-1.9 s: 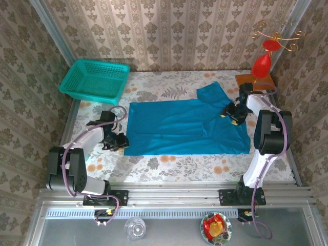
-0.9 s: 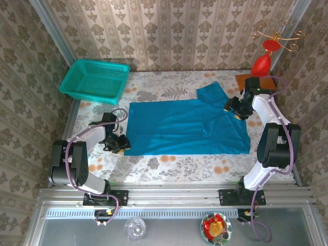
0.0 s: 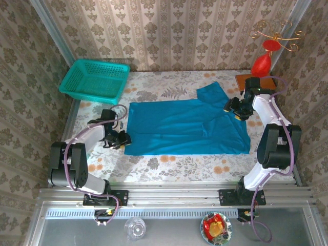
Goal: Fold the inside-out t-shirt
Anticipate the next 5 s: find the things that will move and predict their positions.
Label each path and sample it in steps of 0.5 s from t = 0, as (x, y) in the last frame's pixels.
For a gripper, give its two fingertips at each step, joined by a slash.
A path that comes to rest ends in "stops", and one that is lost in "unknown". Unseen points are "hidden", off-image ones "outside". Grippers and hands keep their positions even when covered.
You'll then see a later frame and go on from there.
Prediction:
blue t-shirt: (190, 125) (190, 125) (190, 125) (190, 125) (190, 125) (190, 126) (190, 125) (190, 125) (190, 125) (189, 128) (188, 133)
robot's left gripper: (126, 145)/(130, 143) (127, 145)/(129, 145) (127, 144)/(127, 144) (125, 148)/(125, 148) (124, 153)/(124, 153) (122, 137)/(124, 137) (133, 137)/(133, 137) (131, 135)/(131, 135) (137, 141)/(138, 141) (132, 150)/(133, 150) (130, 156)/(131, 155)
robot's right gripper: (226, 111)/(235, 116) (226, 110)/(235, 116) (223, 115)/(231, 121) (222, 119)/(230, 126) (223, 119)/(230, 126) (224, 117)/(232, 124) (215, 141)/(224, 147) (222, 143)/(231, 151) (219, 124)/(228, 131) (224, 130)/(231, 139) (224, 138)/(231, 147)

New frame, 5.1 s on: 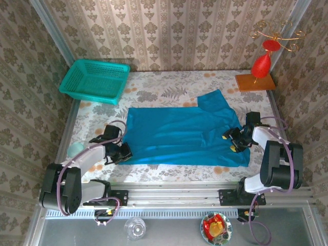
robot's left gripper: (129, 156)/(130, 156) (127, 125)/(130, 124) (127, 109)/(130, 109) (130, 109)/(131, 108) stops
robot's right gripper: (224, 139)/(231, 147) (226, 123)/(233, 130) (227, 117)/(234, 124) (227, 115)/(234, 123) (225, 116)/(232, 123) (222, 113)/(230, 120) (222, 113)/(229, 119) (222, 111)/(229, 117) (221, 111)/(229, 117) (221, 109)/(228, 116) (221, 101)/(228, 105)

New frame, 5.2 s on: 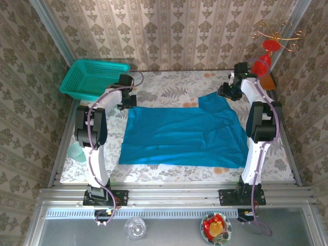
robot's left gripper: (130, 106)/(130, 106) (130, 104)/(130, 104) (130, 104)/(130, 104) (129, 99)/(129, 99) (124, 104)/(124, 104) (122, 117)/(123, 117) (123, 132)/(125, 131) (129, 118)/(132, 117) (135, 131)/(137, 130) stops
robot's right gripper: (219, 95)/(226, 98) (217, 91)/(223, 91) (221, 92)/(221, 92) (228, 78)/(229, 78) (236, 97)/(236, 97) (244, 119)/(244, 119) (241, 133)/(244, 134) (223, 122)/(230, 124) (210, 121)/(218, 122) (218, 126)/(220, 126) (211, 140)/(217, 141)

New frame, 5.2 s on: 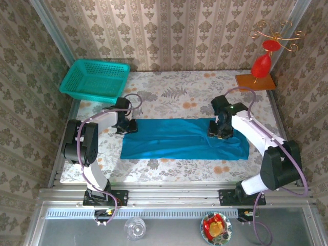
robot's left gripper: (134, 131)/(135, 131) (133, 131)/(135, 131) (133, 128)/(135, 128) (135, 128)/(137, 128) (138, 127)/(140, 127) (162, 126)/(164, 126) (190, 132)/(194, 133) (206, 145)/(211, 146) (208, 145)/(211, 145) (210, 142)/(210, 142) (208, 139)/(208, 139)
robot's right gripper: (211, 136)/(219, 137) (216, 134)/(223, 135) (211, 142)/(218, 143) (208, 144)/(208, 144) (217, 134)/(223, 135) (228, 137)/(235, 140) (229, 147)/(235, 151) (238, 140)/(244, 144) (237, 142)/(243, 147) (236, 143)/(240, 147) (239, 143)/(239, 143)

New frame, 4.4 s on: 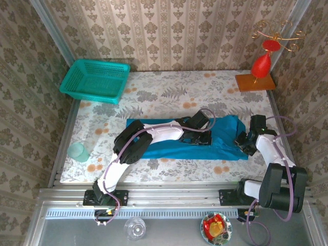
blue t-shirt: (187, 138) (186, 139) (186, 139) (186, 139) (184, 138) (183, 138) (181, 137) stops
robot's left gripper: (210, 143)/(210, 143) (210, 141)/(210, 141) (207, 142)/(208, 141) (193, 130)/(195, 130) (153, 133)/(154, 133) (142, 136)/(142, 136) (132, 136)/(133, 136) (131, 134)/(132, 134) (128, 138)/(129, 138) stops
robot's right gripper: (236, 144)/(241, 149) (238, 143)/(238, 143) (236, 153)/(238, 156) (232, 128)/(237, 134) (231, 119)/(235, 126) (238, 116)/(243, 122) (235, 130)/(243, 134) (228, 134)/(235, 136) (224, 141)/(227, 142) (230, 143)/(230, 143) (223, 140)/(228, 142)

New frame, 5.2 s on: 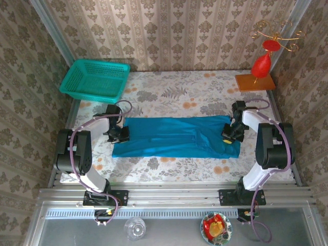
blue t-shirt: (178, 137) (178, 137) (178, 137) (183, 137) (189, 137) (195, 137) (194, 137) (193, 136) (192, 135) (186, 135) (184, 135)
robot's left gripper: (126, 140)/(127, 140) (126, 140)/(127, 140) (126, 140)/(127, 140) (126, 140)/(127, 140) (126, 140)/(127, 140) (125, 136)/(125, 136) (136, 133)/(136, 133) (149, 136)/(149, 136) (154, 135)/(154, 135) stops
robot's right gripper: (226, 141)/(226, 141) (228, 140)/(232, 142) (228, 133)/(240, 135) (227, 134)/(237, 135) (230, 135)/(231, 135) (248, 136)/(249, 136) (254, 123)/(254, 123) (219, 128)/(219, 128) (195, 128)/(196, 128) (174, 126)/(174, 126) (163, 125)/(163, 125)

